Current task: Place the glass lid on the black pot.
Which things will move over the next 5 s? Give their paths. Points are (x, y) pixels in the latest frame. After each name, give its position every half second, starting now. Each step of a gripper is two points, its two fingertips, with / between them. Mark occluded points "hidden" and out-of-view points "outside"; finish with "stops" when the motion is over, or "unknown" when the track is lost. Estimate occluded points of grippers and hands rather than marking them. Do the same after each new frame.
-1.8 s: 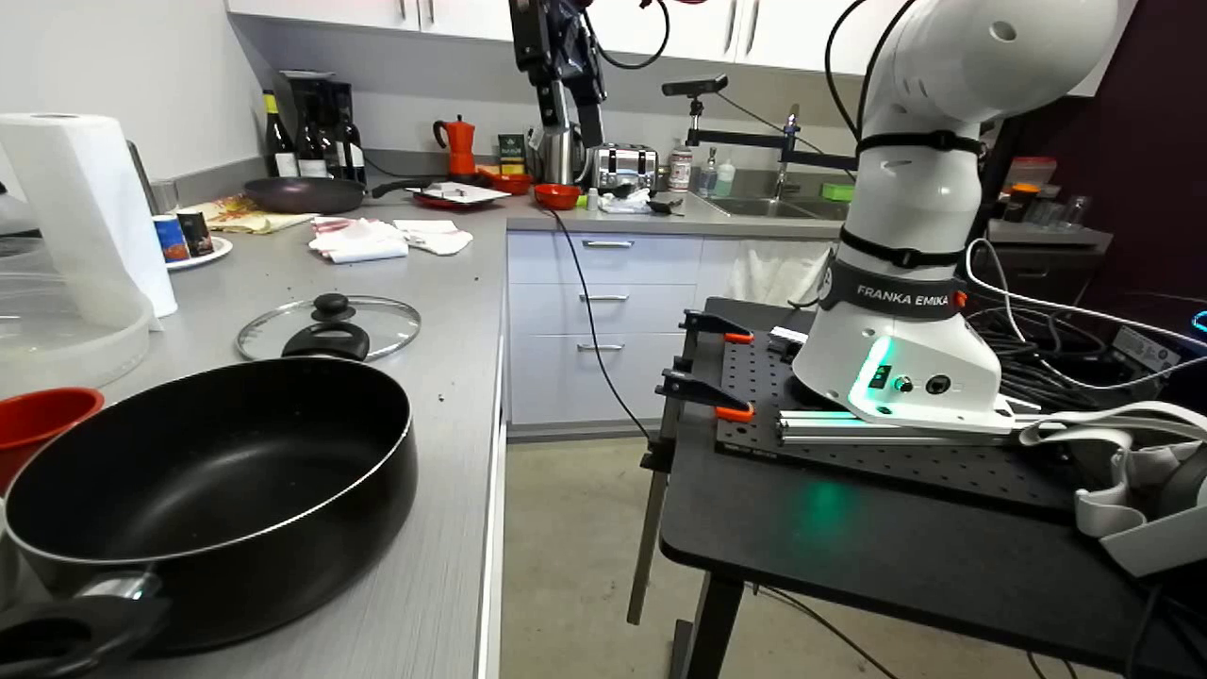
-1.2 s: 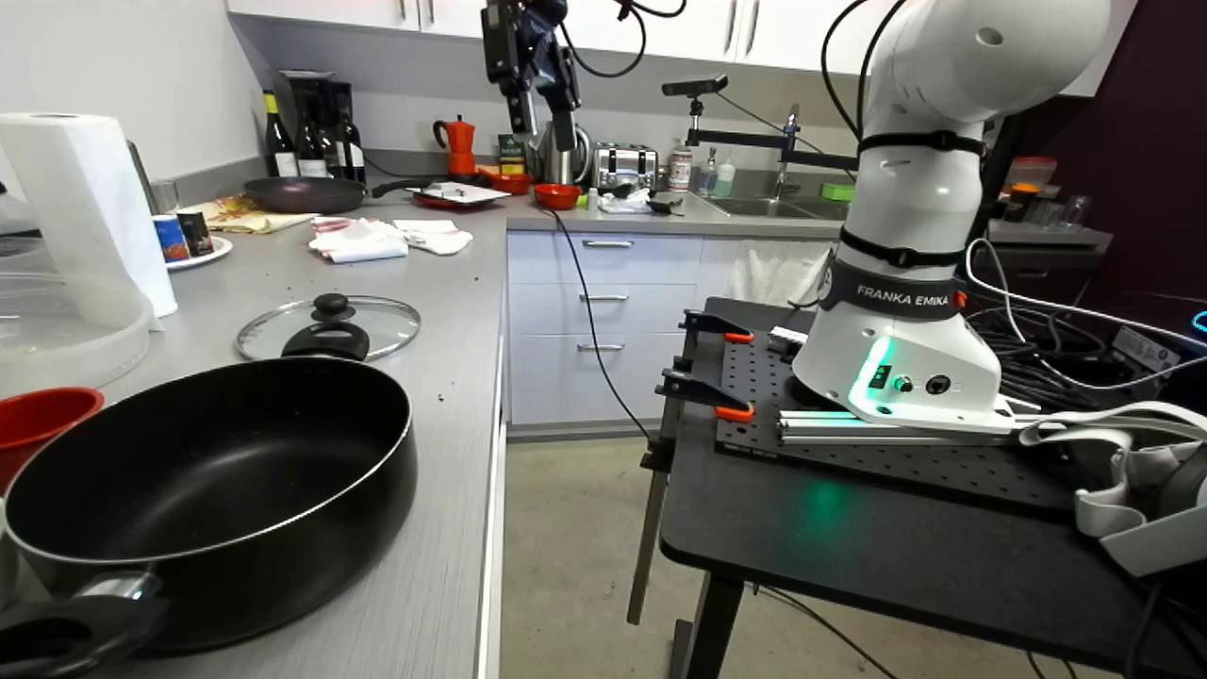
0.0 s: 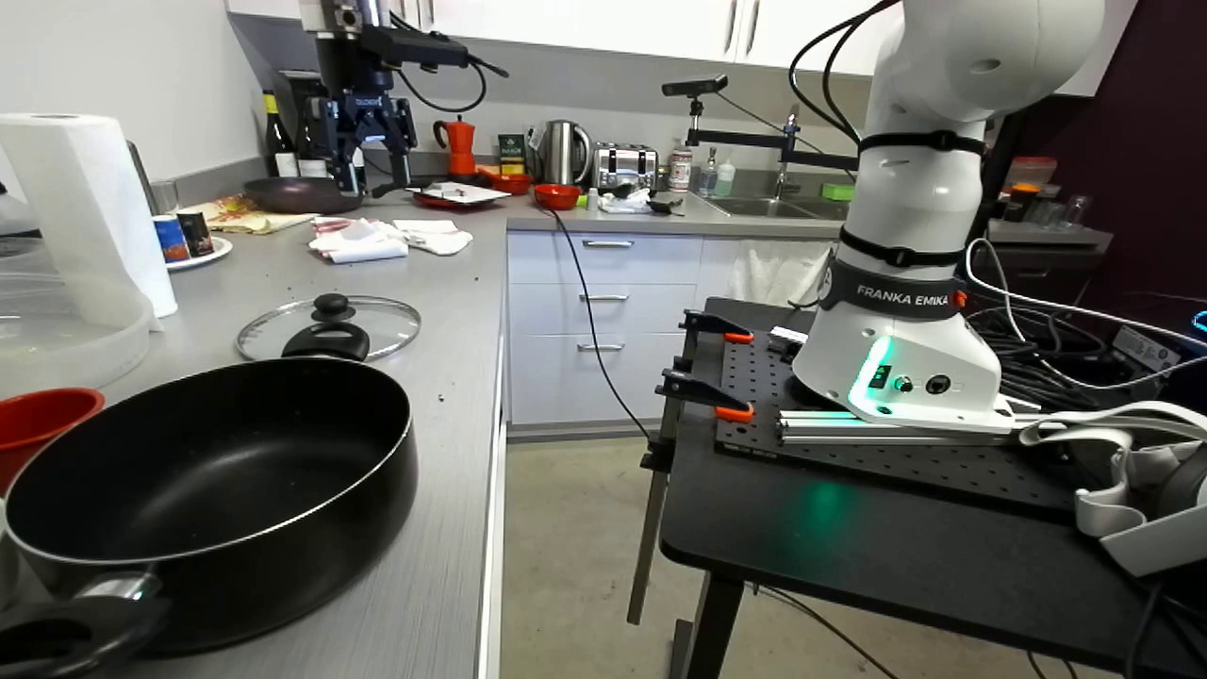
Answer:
glass lid with black knob: (330, 328) (330, 328) (330, 328) (330, 328) (330, 328) (330, 328) (332, 326) (315, 312) (283, 260) (269, 228) (295, 256)
gripper: (400, 185)/(354, 197) (376, 224)/(329, 240) (360, 250)/(313, 268) (356, 269)/(308, 288) (359, 292)/(312, 312) (358, 296)/(316, 315) (346, 301)/(321, 312) (336, 294)/(310, 304) (292, 219)/(263, 228) (275, 180)/(244, 191) (295, 199)/(271, 215)

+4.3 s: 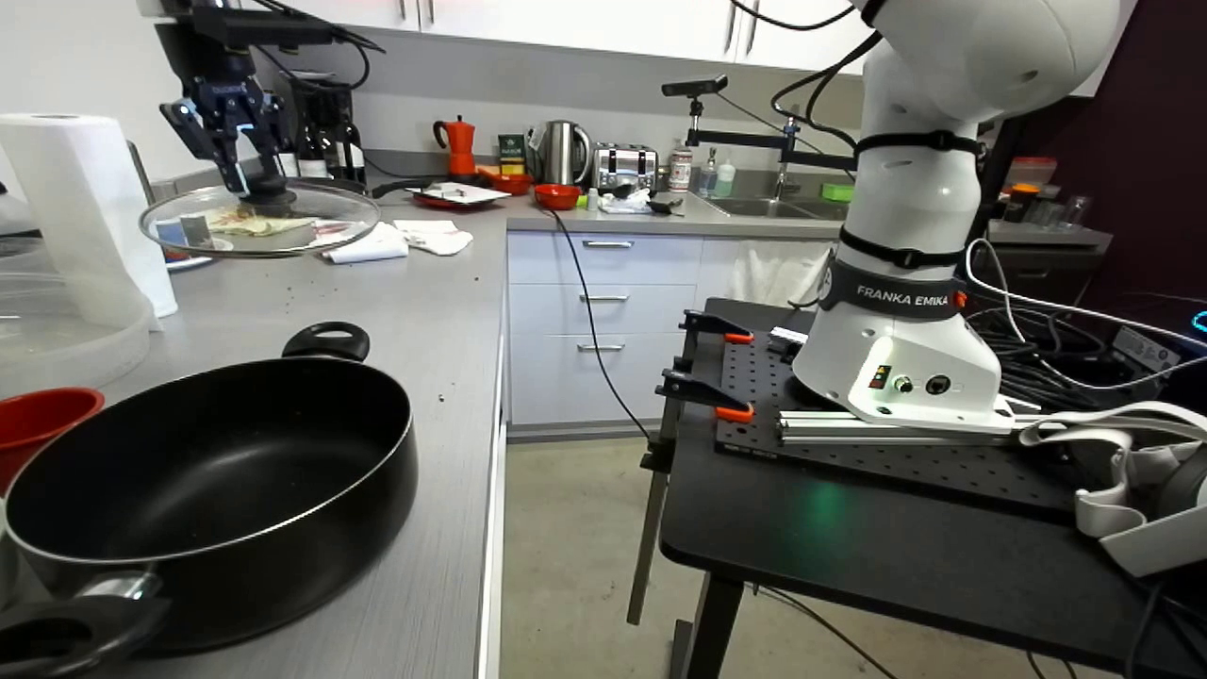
glass lid with black knob: (260, 219) (286, 247) (312, 292) (313, 349) (268, 376) (213, 405) (190, 429) (185, 438) (185, 443) (195, 443) (208, 443)
gripper: (278, 186)/(248, 196) (282, 183)/(254, 197) (330, 249)/(312, 270) (320, 294)/(302, 322) (283, 314)/(263, 344) (233, 338)/(207, 372) (201, 357)/(171, 393) (203, 363)/(168, 399) (205, 367)/(165, 403) (219, 365)/(177, 403) (239, 362)/(199, 400)

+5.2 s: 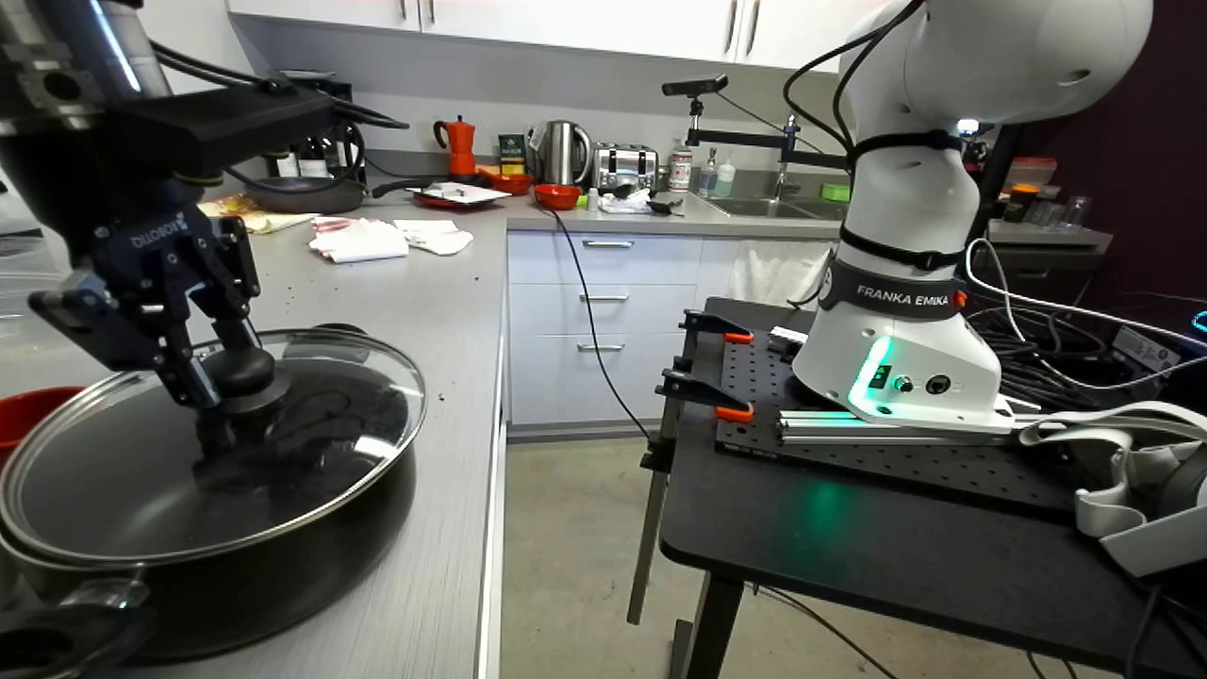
gripper: (246, 365)/(207, 402) (249, 365)/(209, 402) (242, 364)/(202, 401) (231, 358)/(189, 393) (231, 367)/(190, 403) (235, 373)/(193, 411) (231, 342)/(147, 409) (231, 336)/(146, 402) (237, 301)/(153, 355) (272, 280)/(198, 325) (303, 263)/(237, 304)

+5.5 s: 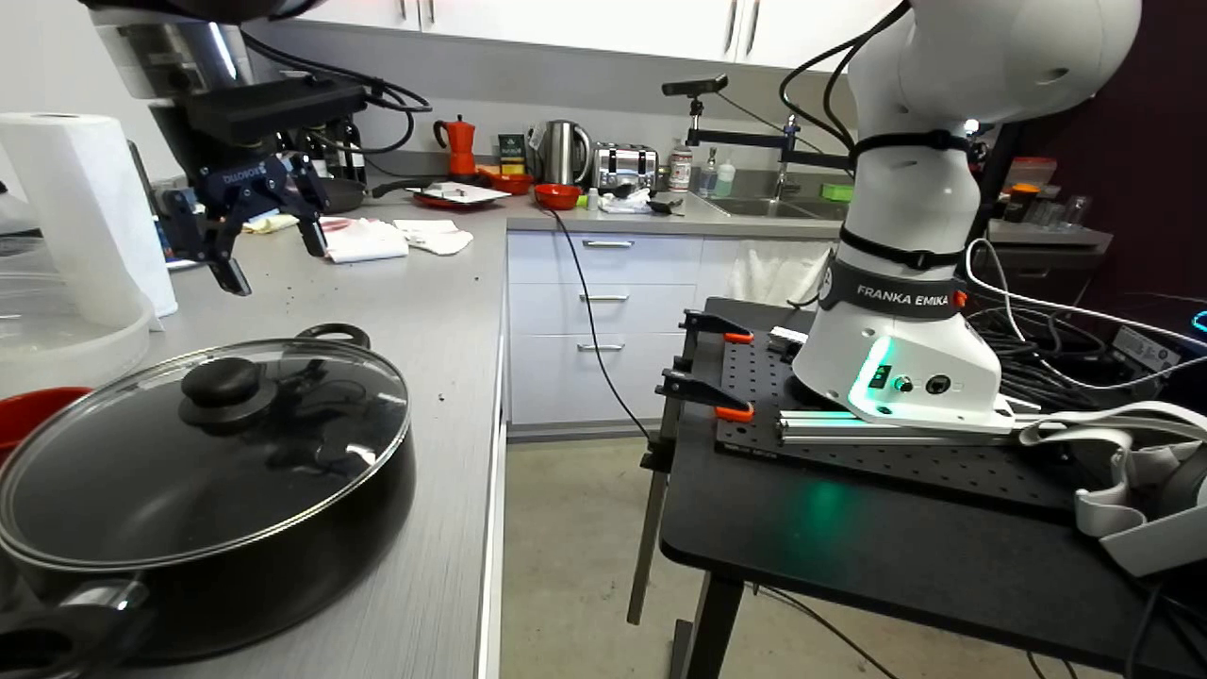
gripper: (315, 256)/(245, 293) (321, 272)/(244, 308) (323, 292)/(242, 331) (320, 300)/(235, 341) (325, 299)/(241, 340) (328, 292)/(245, 331) (344, 293)/(267, 333) (352, 299)/(277, 340) (352, 300)/(276, 341) (353, 299)/(279, 339) (358, 296)/(284, 335)

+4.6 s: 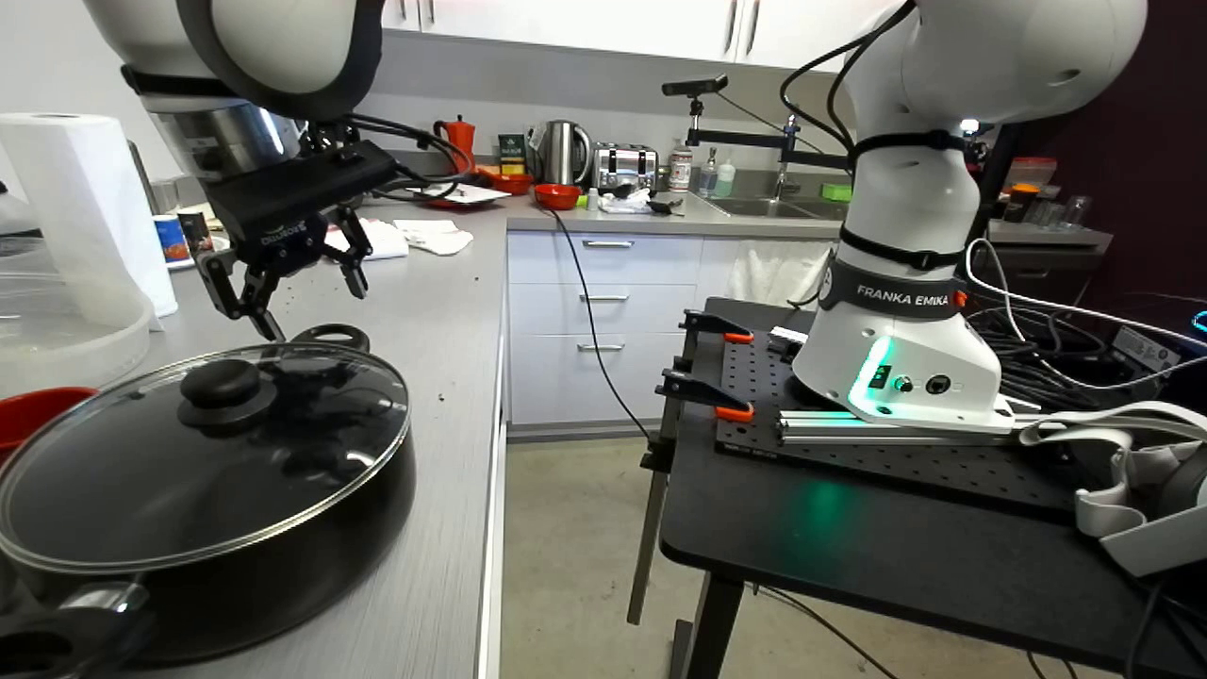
glass lid with black knob: (202, 455) (202, 455) (202, 455) (197, 460) (185, 481) (173, 502) (159, 527) (142, 561) (129, 589) (132, 599) (134, 605)
black pot: (206, 505) (206, 505) (206, 505) (201, 513) (189, 534) (178, 554) (165, 580) (149, 613) (137, 640) (139, 648) (141, 654)
gripper: (354, 298)/(280, 338) (358, 296)/(285, 335) (365, 306)/(293, 347) (364, 311)/(292, 354) (355, 317)/(281, 363) (350, 319)/(276, 367) (337, 329)/(260, 383) (328, 340)/(249, 398) (310, 355)/(227, 421) (297, 362)/(215, 432) (280, 347)/(193, 415)

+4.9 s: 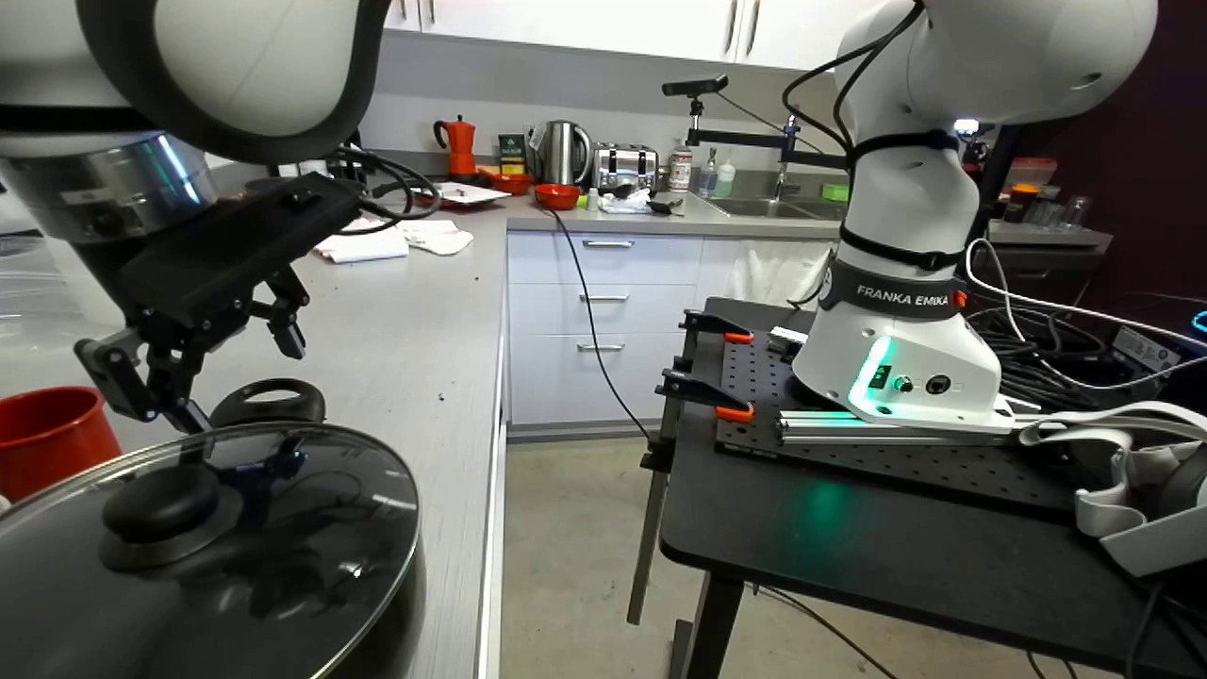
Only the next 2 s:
gripper: (289, 359)/(205, 429) (254, 285)/(155, 341) (287, 262)/(198, 307) (320, 262)/(245, 304) (321, 263)/(247, 306)

